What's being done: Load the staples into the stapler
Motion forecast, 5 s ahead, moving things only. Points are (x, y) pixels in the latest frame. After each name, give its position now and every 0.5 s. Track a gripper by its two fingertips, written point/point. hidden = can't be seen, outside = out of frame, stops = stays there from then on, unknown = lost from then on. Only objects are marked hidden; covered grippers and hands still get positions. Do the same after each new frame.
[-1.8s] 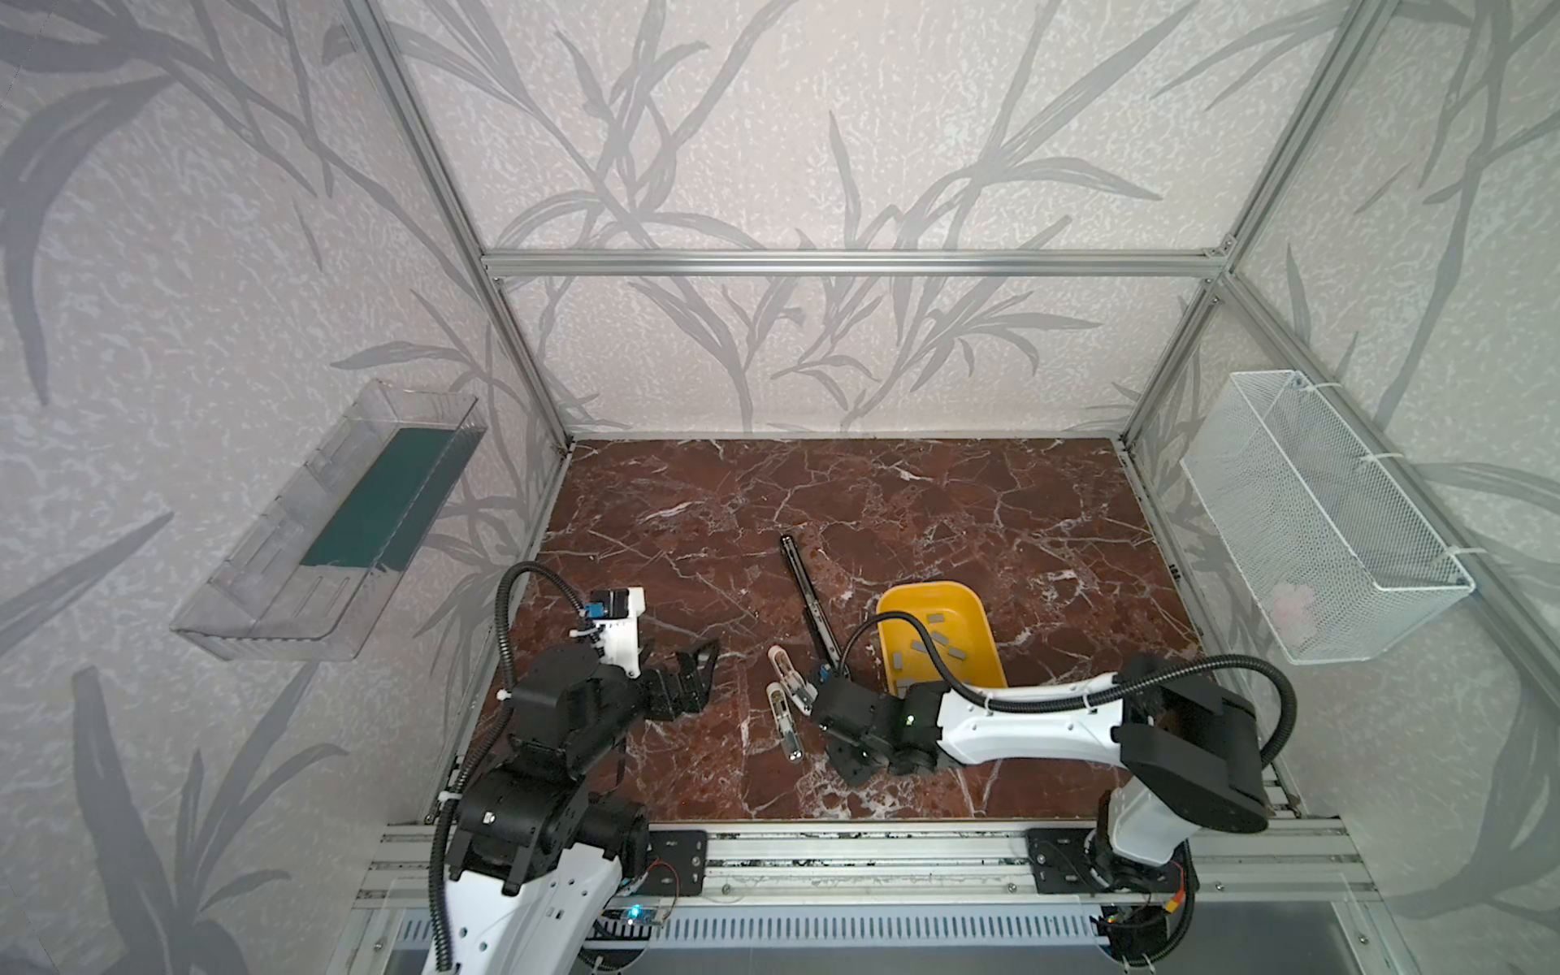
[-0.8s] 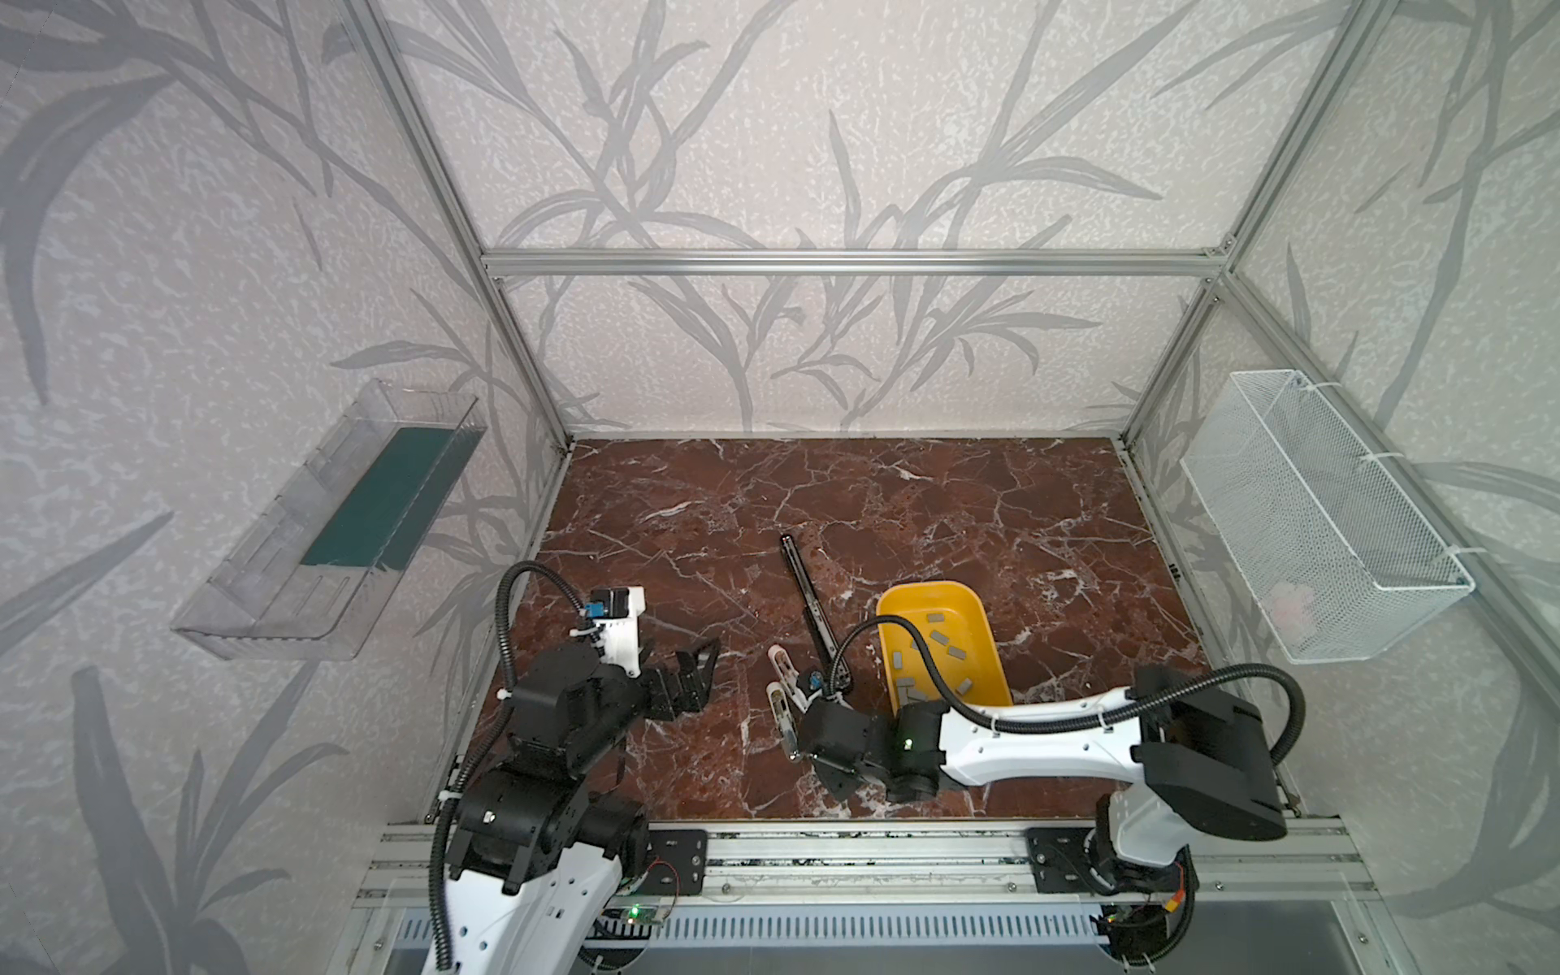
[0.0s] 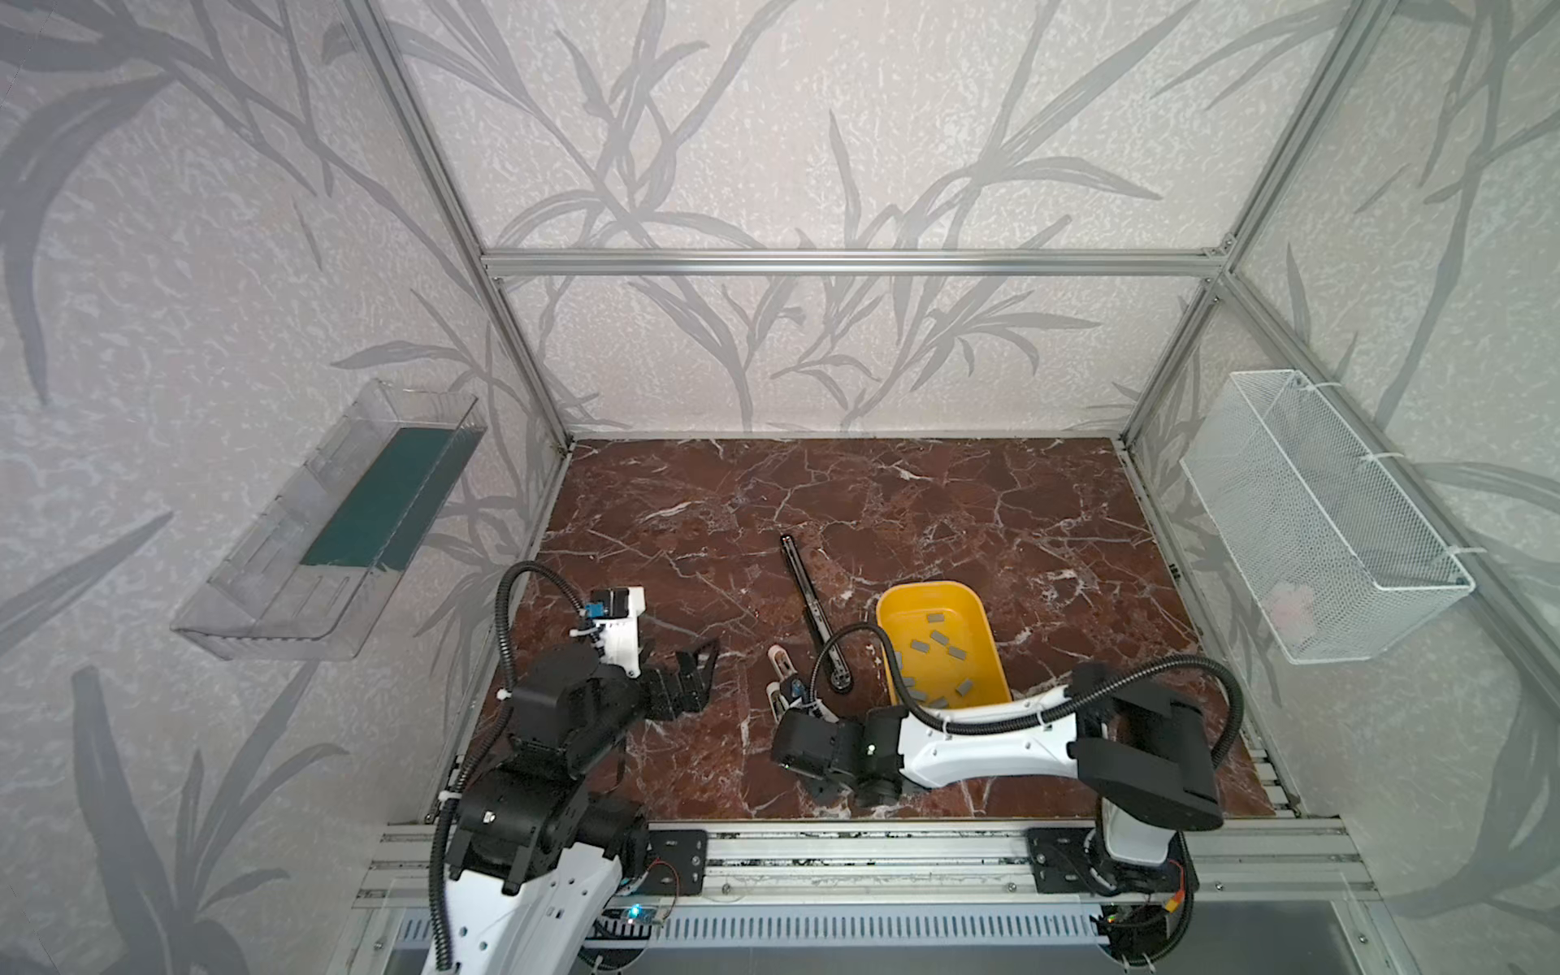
robot's right gripper: (803, 765)/(826, 747) (814, 765)/(831, 751) (811, 765)/(824, 755) (808, 763)/(819, 754) (809, 760)/(814, 756) (821, 750)/(826, 746) (778, 728)/(783, 725) stops

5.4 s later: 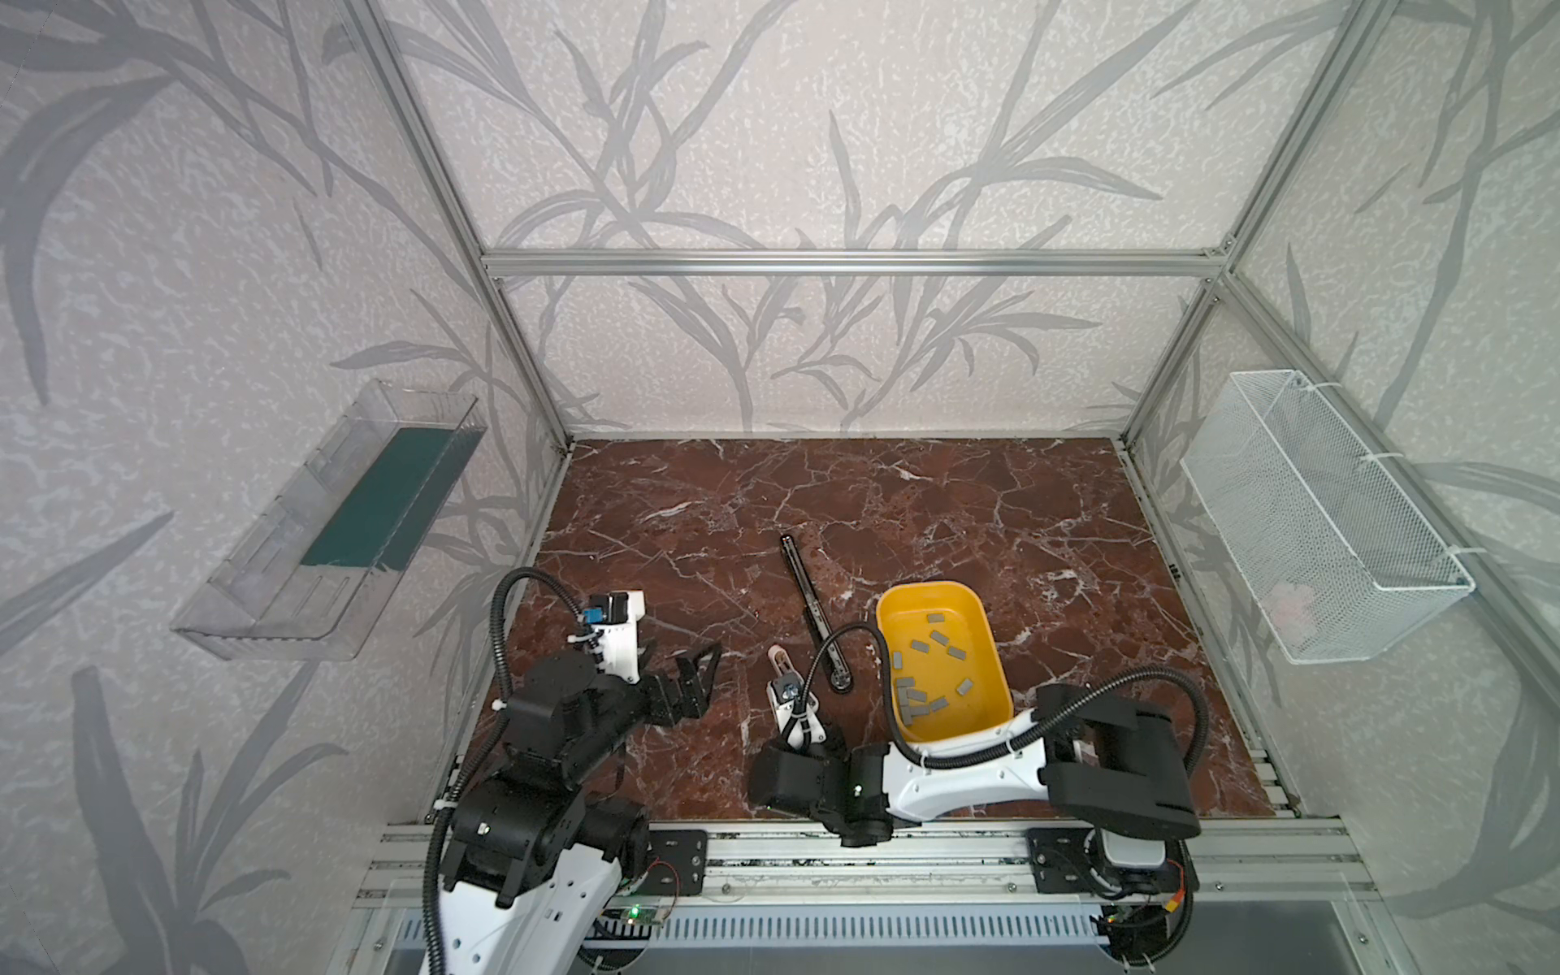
robot's right gripper: (781, 730)/(787, 727) (780, 729)/(785, 726) (780, 728)/(786, 725) (782, 729)/(787, 726) (784, 730)/(789, 727) (783, 739)/(788, 736) (784, 745)/(796, 738) (785, 737)/(801, 728) (790, 750)/(815, 734) (785, 765)/(809, 748) (775, 751)/(790, 742)

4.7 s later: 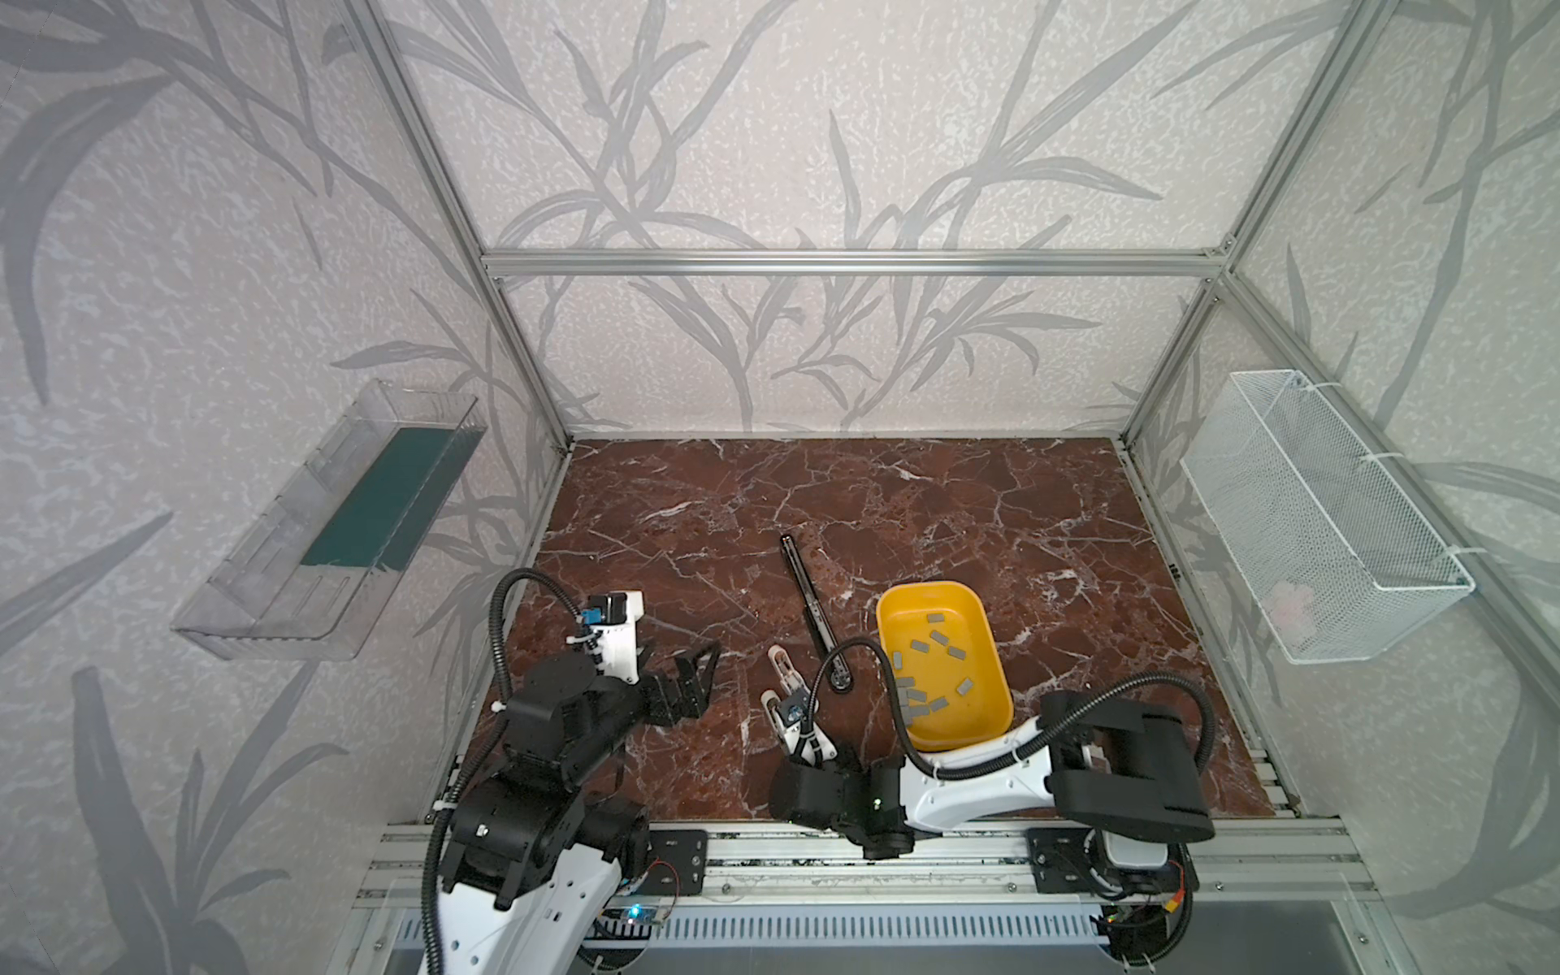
small beige stapler: (782, 726) (767, 712) stops
robot's left gripper: (660, 640)/(719, 645) (661, 640)/(720, 646) (654, 638)/(713, 640) (668, 635)/(721, 621) (659, 636)/(715, 619) (627, 648)/(688, 630) (662, 651)/(718, 642) stops
robot's right gripper: (786, 761)/(803, 750) (765, 740)/(780, 732) (753, 728)/(788, 708) (819, 636)/(883, 628) (929, 610)/(976, 611) (923, 611)/(952, 608) (901, 636)/(923, 628) (908, 638)/(927, 632) stops

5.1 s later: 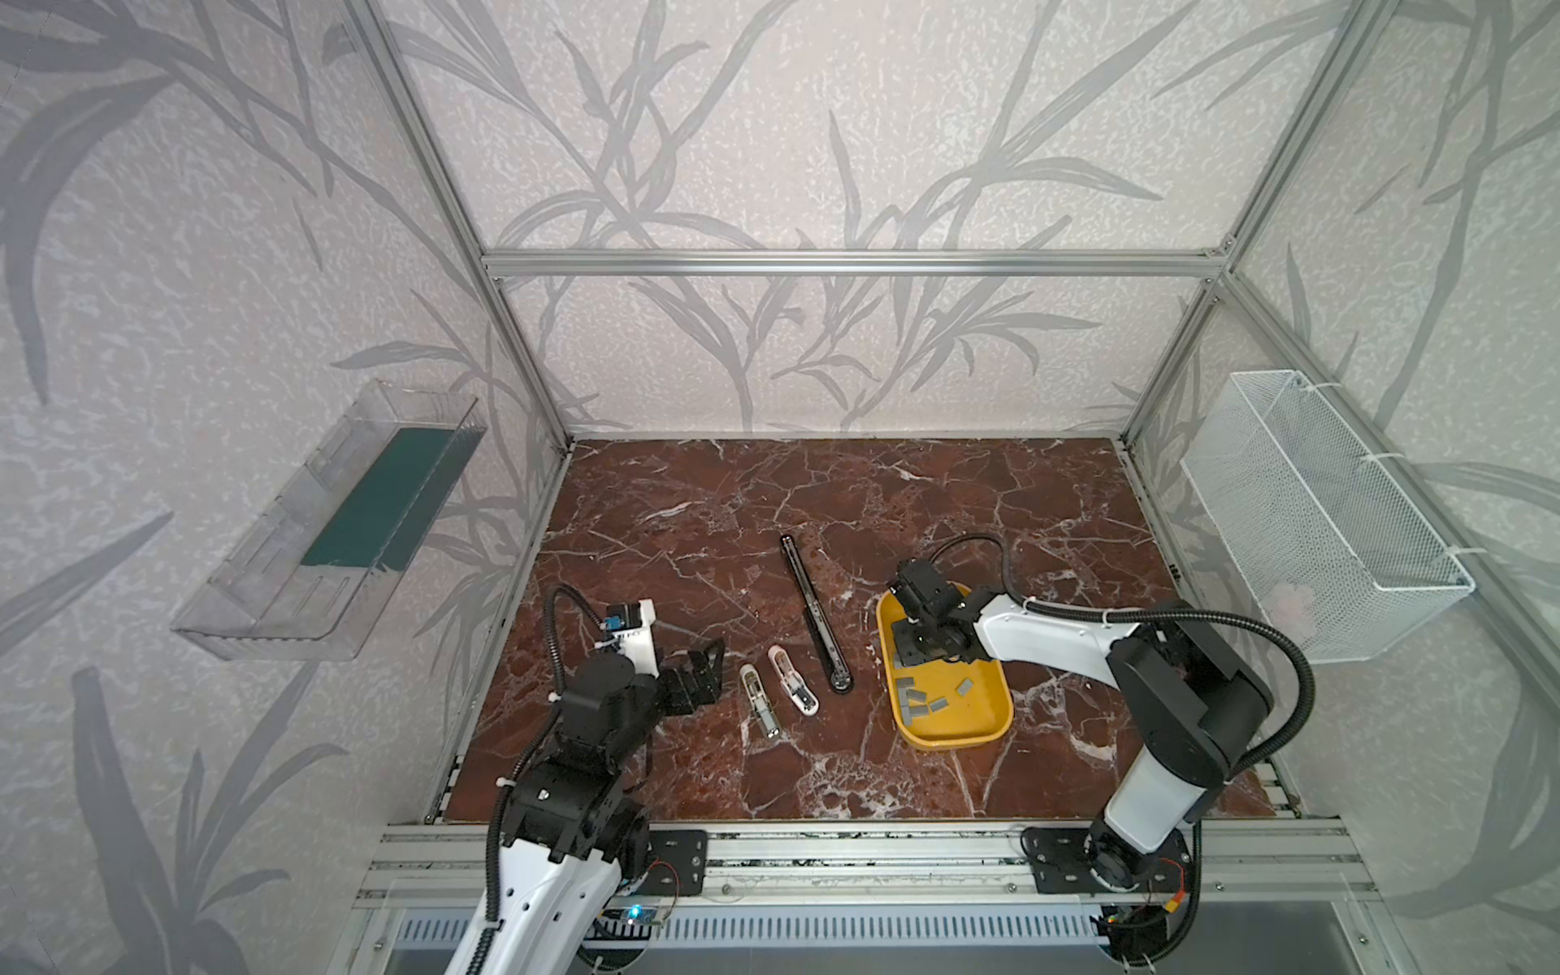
robot's right gripper: (907, 642)/(918, 639) (906, 641)/(919, 638) (913, 646)/(922, 644) (910, 643)/(918, 641) (914, 642)/(920, 641) (914, 638)/(919, 636) (852, 679)/(857, 675) (818, 714)/(823, 709) (798, 718)/(803, 714) (789, 709)/(794, 705) (789, 709)/(794, 705)

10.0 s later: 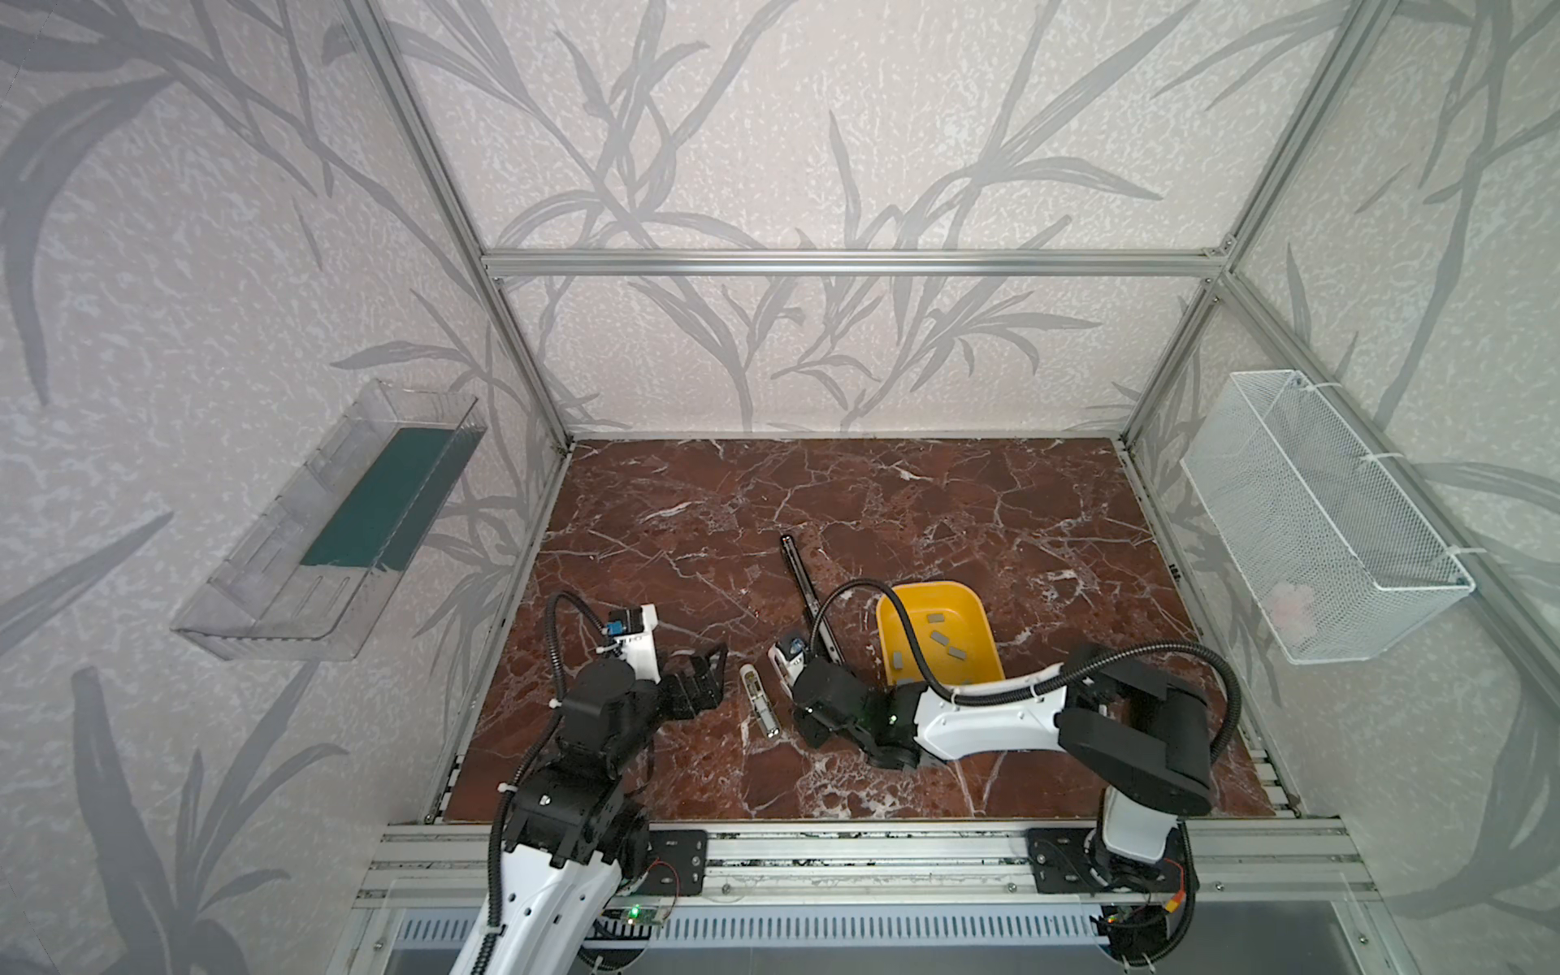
robot's left gripper: (671, 652)/(725, 647) (671, 653)/(725, 647) (671, 653)/(725, 647) (671, 652)/(725, 647) (672, 651)/(725, 646) (672, 651)/(725, 646) (672, 651)/(726, 646) (674, 653)/(727, 648) (666, 635)/(716, 612) (739, 598)/(781, 572) (729, 584)/(779, 563)
robot's right gripper: (794, 688)/(798, 684) (794, 688)/(798, 684) (793, 685)/(797, 682) (794, 686)/(799, 682) (794, 687)/(798, 683) (795, 688)/(799, 684) (797, 690)/(802, 686) (792, 692)/(811, 676) (837, 660)/(858, 649) (933, 631)/(953, 629) (927, 635)/(944, 635)

